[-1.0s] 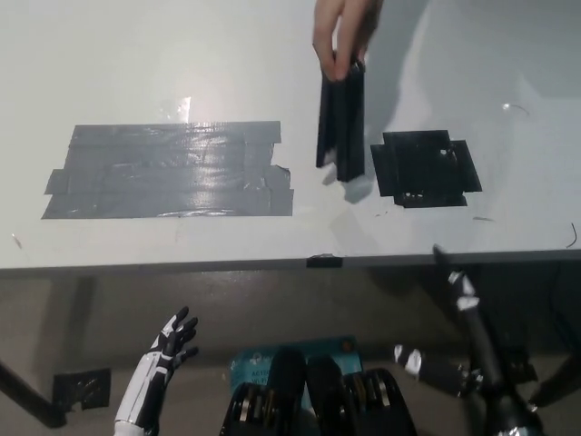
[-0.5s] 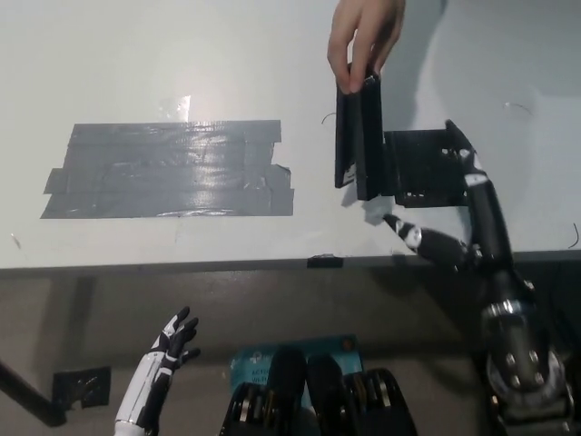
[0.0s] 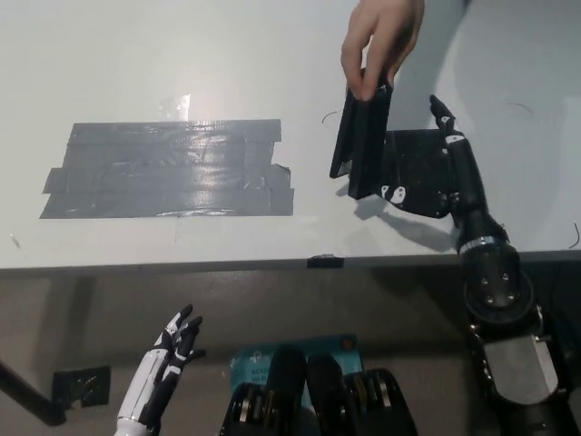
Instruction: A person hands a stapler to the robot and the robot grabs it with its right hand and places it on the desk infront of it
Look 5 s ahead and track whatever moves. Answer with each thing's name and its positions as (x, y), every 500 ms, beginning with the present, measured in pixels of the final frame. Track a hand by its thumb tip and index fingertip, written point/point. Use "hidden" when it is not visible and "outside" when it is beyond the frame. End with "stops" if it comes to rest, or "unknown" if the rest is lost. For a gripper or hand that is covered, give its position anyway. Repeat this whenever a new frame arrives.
black stapler: (362, 134) (365, 120) (401, 134) (401, 136) (410, 111) (377, 104) (337, 136) (324, 160) (318, 183) (314, 179) (314, 179)
left robot hand: (204, 352)/(201, 318) (208, 350)/(203, 314) (209, 351)/(204, 313) (211, 353)/(207, 315) (214, 356)/(212, 318) (216, 358)/(217, 322) (217, 359)/(220, 323) (219, 359)/(225, 325) (221, 357)/(228, 324) stops
right robot hand: (370, 187)/(432, 96) (351, 173)/(412, 84) (350, 180)/(418, 89) (370, 166)/(418, 117) (382, 135)/(429, 106) (355, 132)/(390, 92) (340, 166)/(352, 121) (345, 185)/(346, 141) (342, 205)/(344, 142) (345, 125)/(372, 25) (427, 4)/(508, 0)
human hand: (350, 86)/(358, 98) (345, 88)/(354, 89) (373, 103)/(387, 100) (363, 111)/(379, 110) (375, 51)/(387, 58) outside outside outside outside outside outside

